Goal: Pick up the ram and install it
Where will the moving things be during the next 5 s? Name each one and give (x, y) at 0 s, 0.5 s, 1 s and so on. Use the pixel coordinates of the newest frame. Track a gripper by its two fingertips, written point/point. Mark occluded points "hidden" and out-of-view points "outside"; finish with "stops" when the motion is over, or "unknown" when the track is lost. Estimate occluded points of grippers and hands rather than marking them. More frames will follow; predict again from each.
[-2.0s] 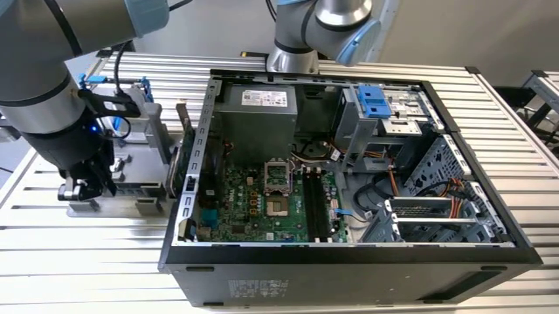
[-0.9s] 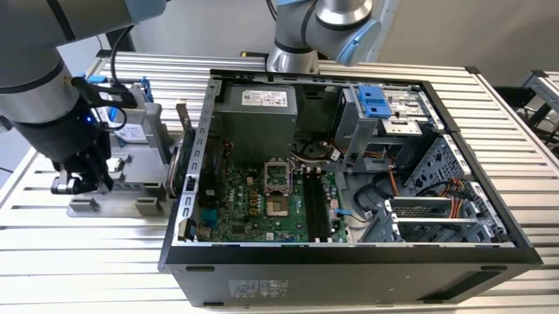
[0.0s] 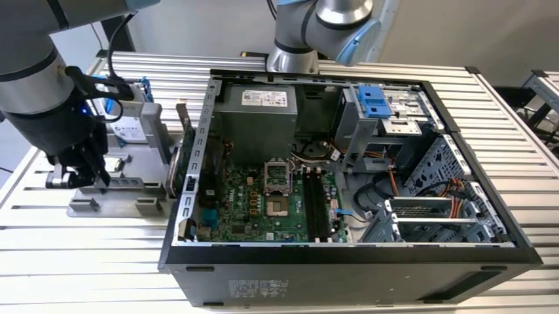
RAM stick: (100, 182) (99, 180) (97, 177) (94, 174) (93, 172) (91, 169) (89, 166) (87, 163) (86, 160) (84, 157) (82, 154)
gripper: (102, 182)/(102, 182) (100, 179)/(100, 179) (98, 176)/(98, 176) (96, 174)/(96, 174) (95, 171)/(95, 171) (93, 168)/(93, 168) (90, 165)/(90, 165) (90, 163)/(90, 163) (89, 161)/(89, 161) (87, 157)/(87, 157) (84, 153)/(84, 153)

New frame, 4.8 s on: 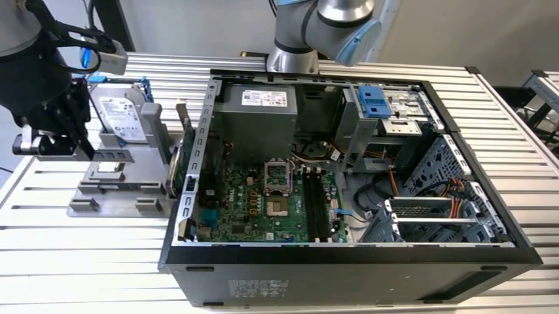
RAM stick: (83, 155) (80, 151) (76, 145) (71, 138) (66, 131) (64, 128) (63, 126) (62, 123) (65, 122) (74, 122) (84, 122)
gripper: (85, 155)/(85, 155) (82, 150)/(82, 150) (79, 145)/(79, 145) (74, 138)/(74, 138) (70, 131)/(70, 131) (65, 125)/(65, 125) (64, 122)/(64, 122) (63, 121)/(63, 121) (70, 121)/(70, 121) (79, 122)/(79, 122) (89, 122)/(89, 122)

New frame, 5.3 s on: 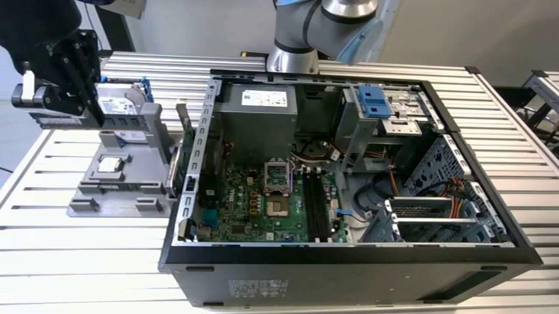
RAM stick: (90, 122) (101, 122) (111, 122) (121, 122) (132, 122) (146, 122) (161, 123) (174, 123) (187, 123) (199, 124) (207, 124)
gripper: (95, 122)/(95, 122) (106, 122)/(106, 122) (117, 122)/(117, 122) (126, 123)/(126, 123) (137, 123)/(137, 123) (152, 123)/(152, 123) (167, 123)/(167, 123) (181, 124)/(181, 124) (194, 124)/(194, 124) (203, 124)/(203, 124) (212, 124)/(212, 124)

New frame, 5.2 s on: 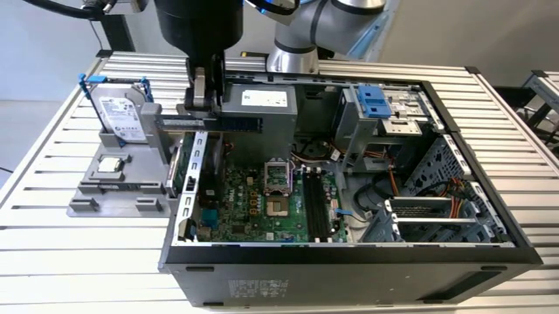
RAM stick: (210, 124) (218, 124) (227, 124) (237, 124) (247, 124) (258, 124) (270, 124) (283, 124) (294, 125) (306, 125) (318, 125)
gripper: (215, 125)/(215, 125) (222, 125)/(222, 125) (231, 125)/(231, 125) (241, 125)/(241, 125) (251, 125)/(251, 125) (262, 125)/(262, 125) (275, 126)/(275, 126) (287, 126)/(287, 126) (298, 126)/(298, 126) (310, 126)/(310, 126) (321, 127)/(321, 127)

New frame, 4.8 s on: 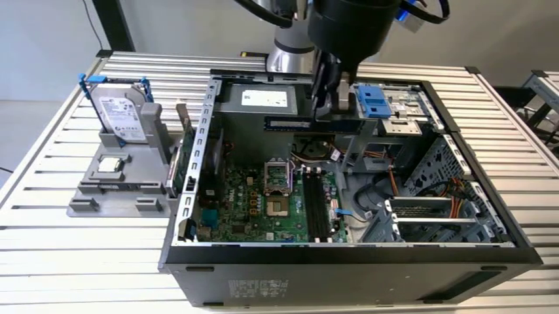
RAM stick: (314, 125) (326, 125) (334, 126) (338, 126) (342, 126) (345, 126) stops
gripper: (317, 127)/(317, 127) (328, 127)/(328, 127) (339, 127)/(339, 127) (344, 127)/(344, 127) (348, 127)/(348, 127) stops

